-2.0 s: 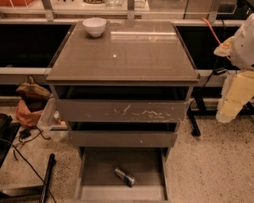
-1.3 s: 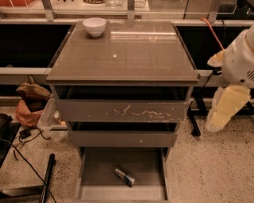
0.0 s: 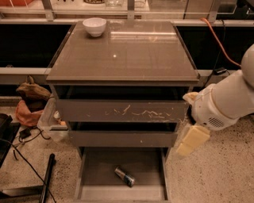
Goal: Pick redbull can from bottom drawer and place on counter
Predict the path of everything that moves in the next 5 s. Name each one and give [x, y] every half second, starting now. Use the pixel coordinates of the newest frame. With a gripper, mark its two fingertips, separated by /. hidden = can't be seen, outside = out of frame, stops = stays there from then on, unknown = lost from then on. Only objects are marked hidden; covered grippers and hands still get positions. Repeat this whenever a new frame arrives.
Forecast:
robot gripper: [178, 156]/[184, 98] [156, 179]/[170, 126] [146, 187]/[161, 138] [139, 190]/[154, 143] [131, 193]/[147, 147] [123, 199]/[139, 158] [120, 201]/[137, 162] [118, 196]/[133, 159] [116, 188]/[132, 155] [115, 185]/[131, 156] [115, 186]/[131, 157]

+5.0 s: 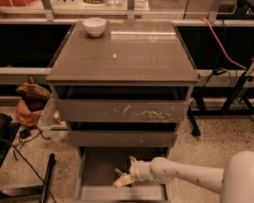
Red Bull can: [125, 176] [125, 176] [125, 176] [125, 176] [124, 177] [124, 178] [123, 178] [127, 169] [130, 163] [132, 157] [134, 143]
robot gripper: [115, 186]/[131, 157] [116, 187]/[131, 161] [116, 188]/[131, 164] [115, 188]/[131, 164] [116, 186]/[129, 166] [117, 183]/[127, 169] [119, 180]/[125, 171] [123, 171]/[128, 162] [125, 164]/[131, 156] [127, 158]/[133, 150] [128, 144]/[135, 135]

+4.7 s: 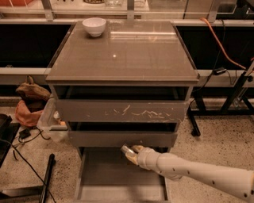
Red Bull can: [132, 155] [134, 136] [136, 129] [138, 120] [146, 94] [149, 70] [148, 60] [147, 54] [139, 57] [131, 59] [125, 63]
robot gripper: [127, 155]/[133, 147] [129, 138]/[136, 129] [130, 131]/[137, 122] [132, 121]/[140, 112] [140, 97]/[148, 86] [142, 73]/[152, 60] [141, 64]/[151, 51] [140, 58]/[149, 45] [132, 60]/[139, 47] [124, 61]/[129, 49] [118, 65]/[122, 53]

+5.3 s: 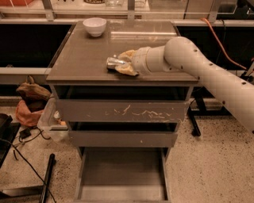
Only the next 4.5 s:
robot gripper: [115, 68]/[119, 57] [115, 68]/[119, 56] [115, 68]/[118, 56] [115, 73]/[123, 49] [115, 77]/[128, 42] [115, 77]/[128, 41] [115, 77]/[129, 40] [117, 67]/[131, 27] [118, 58]/[133, 14] [119, 51]/[134, 6]

